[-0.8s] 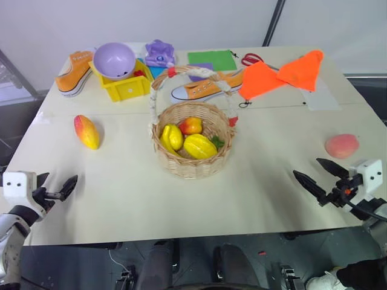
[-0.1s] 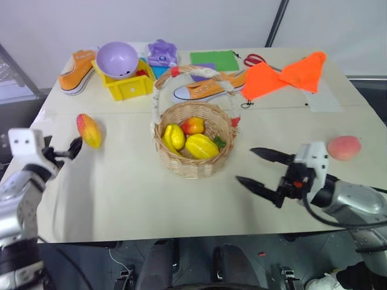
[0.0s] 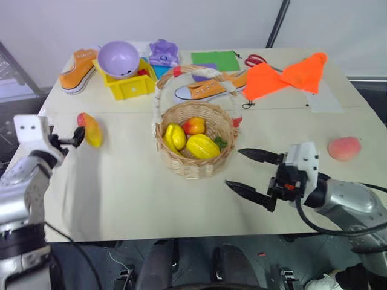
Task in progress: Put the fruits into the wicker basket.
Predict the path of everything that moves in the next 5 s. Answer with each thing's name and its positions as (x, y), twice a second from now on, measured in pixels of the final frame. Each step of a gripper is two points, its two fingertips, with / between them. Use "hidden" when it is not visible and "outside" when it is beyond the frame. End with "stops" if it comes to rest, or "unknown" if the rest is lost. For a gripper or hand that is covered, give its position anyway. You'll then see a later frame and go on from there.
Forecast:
red-yellow mango: (88, 131) (88, 131) (88, 126) (120, 132) (203, 144) (201, 147) (200, 148) (198, 148) (197, 148) (197, 148) (201, 140)
pink peach: (343, 149) (343, 149) (343, 149) (343, 149) (343, 149) (343, 149) (343, 146) (315, 138) (255, 129) (186, 121) (191, 117)
left gripper: (83, 126)/(54, 126) (101, 120)/(74, 118) (99, 129)/(79, 123) (134, 146)/(120, 130) (211, 146)/(193, 120) (224, 163)/(212, 130) (230, 173)/(220, 138) (200, 166)/(189, 135) (173, 158)/(159, 131) (160, 155)/(145, 130) (169, 157)/(155, 131)
right gripper: (225, 181)/(238, 150) (215, 188)/(227, 152) (212, 188)/(224, 152) (223, 184)/(234, 149) (236, 176)/(250, 147) (312, 151)/(329, 142) (338, 141)/(357, 138) (308, 140)/(327, 132) (253, 139)/(272, 122) (192, 140)/(209, 112) (217, 125)/(230, 110)

